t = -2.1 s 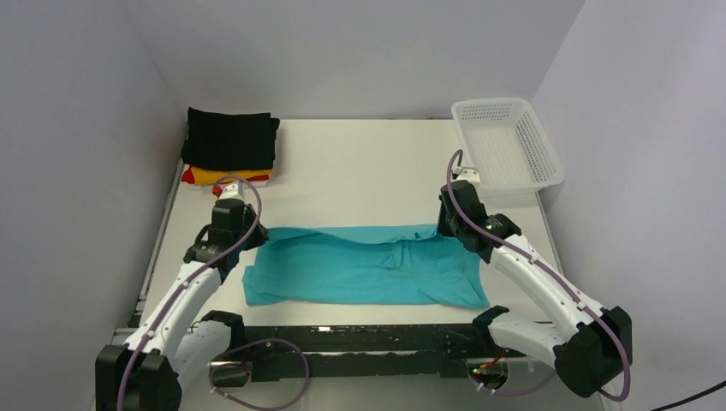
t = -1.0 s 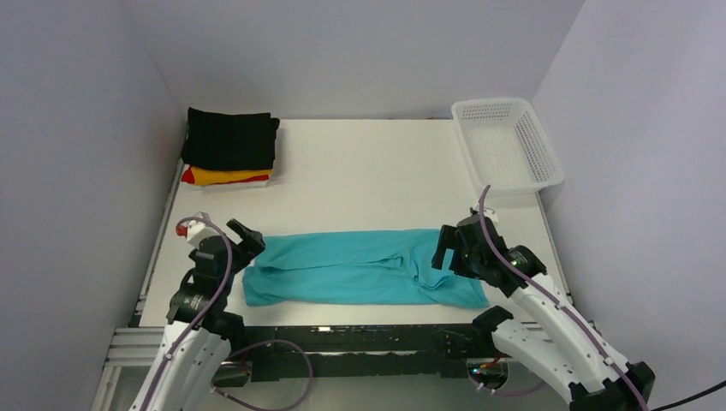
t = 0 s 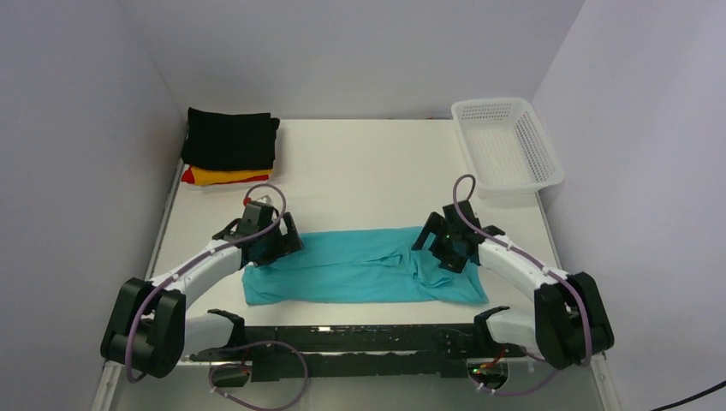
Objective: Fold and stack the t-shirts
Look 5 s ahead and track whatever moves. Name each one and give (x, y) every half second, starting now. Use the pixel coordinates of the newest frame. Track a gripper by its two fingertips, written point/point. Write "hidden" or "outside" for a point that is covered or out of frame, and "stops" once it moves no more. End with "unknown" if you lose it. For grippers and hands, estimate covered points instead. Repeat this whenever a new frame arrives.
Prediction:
turquoise t-shirt: (368, 267) (368, 234) (375, 213) (375, 209) (375, 209) (375, 209) (375, 211) (373, 220) (373, 214) (374, 199) (374, 187)
robot's left gripper: (276, 259)/(303, 247) (305, 270)/(332, 262) (362, 272)/(390, 268) (351, 283)/(378, 288) (315, 274)/(341, 277) (325, 285)/(343, 286) (335, 284)/(335, 284) (328, 302)/(328, 302) (342, 253)/(342, 253) (347, 194)/(347, 194) (350, 180)/(350, 180)
robot's right gripper: (414, 249)/(440, 265) (392, 171)/(414, 185) (365, 133)/(385, 145) (369, 131)/(390, 141) (394, 192)/(420, 198) (384, 287)/(403, 289) (392, 296)/(395, 297) (395, 310)/(395, 310) (390, 265)/(390, 265) (398, 210)/(398, 210) (404, 191)/(404, 191)

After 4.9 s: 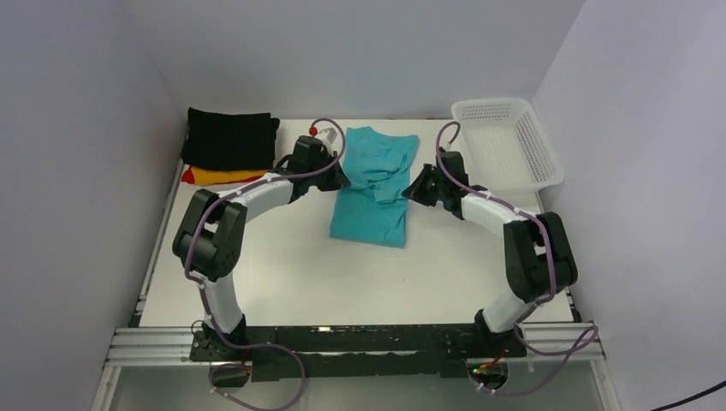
turquoise t-shirt: (374, 187) (374, 187) (374, 186) (374, 186) (374, 186) (374, 186) (374, 201) (373, 217) (372, 229) (373, 214) (373, 206)
robot's left gripper: (350, 183)/(350, 183) (344, 179)/(355, 178) (321, 189)/(347, 186) (322, 228)/(341, 224) (328, 229)/(342, 226) (327, 232)/(340, 229) (340, 231)/(340, 231) (331, 257)/(331, 257) (331, 273)/(331, 273) (333, 215)/(333, 215) (338, 176)/(338, 176)
robot's right gripper: (404, 193)/(404, 193) (398, 183)/(406, 187) (399, 193)/(422, 203) (394, 236)/(410, 243) (395, 239)/(402, 242) (399, 242)/(399, 242) (399, 242)/(399, 242) (405, 269)/(405, 269) (404, 287)/(404, 287) (411, 227)/(411, 227) (418, 189)/(418, 189)

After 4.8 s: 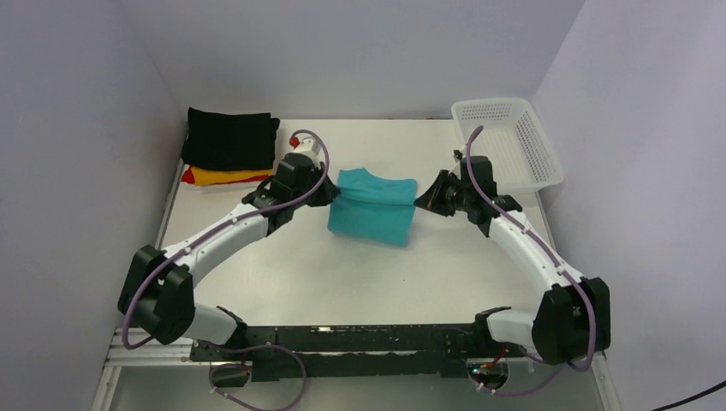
turquoise t-shirt: (373, 207) (374, 204) (374, 202) (374, 200) (374, 200) (374, 200) (376, 200) (350, 189) (306, 162) (276, 135) (259, 123)
robot's left gripper: (337, 190)/(337, 190) (341, 170)/(341, 170) (346, 168)/(346, 168) (336, 164)/(361, 161) (335, 187)/(359, 184) (335, 188)/(359, 188) (358, 191)/(358, 191) (333, 179)/(333, 179) (280, 135)/(280, 135) (263, 117)/(263, 117) (246, 91)/(246, 91)
robot's right gripper: (417, 202)/(417, 202) (418, 181)/(418, 181) (415, 179)/(415, 179) (406, 161)/(428, 172) (404, 188)/(427, 197) (407, 195)/(431, 204) (410, 196)/(434, 203) (417, 196)/(442, 203) (422, 196)/(449, 202) stops

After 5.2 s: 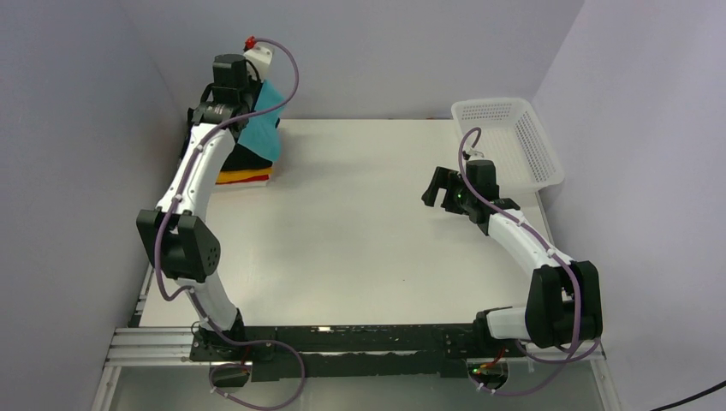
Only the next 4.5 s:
turquoise t-shirt: (253, 121) (242, 138) (232, 138) (231, 140) stops
robot's left gripper: (241, 94)/(241, 94) (218, 118)/(218, 118) (194, 123)/(210, 125) (170, 102)/(206, 99) (201, 117)/(231, 119) (202, 134)/(229, 133) (187, 111)/(215, 102) (209, 135)/(232, 122) (224, 152)/(248, 140) (211, 176)/(240, 164)
robot's right gripper: (424, 196)/(451, 203) (425, 196)/(452, 203) (427, 202)/(454, 209) (427, 202)/(455, 209) (428, 202)/(455, 209) (427, 204)/(454, 211) (429, 198)/(457, 205) (430, 200)/(458, 207) (429, 201)/(457, 207) (448, 196)/(477, 207)

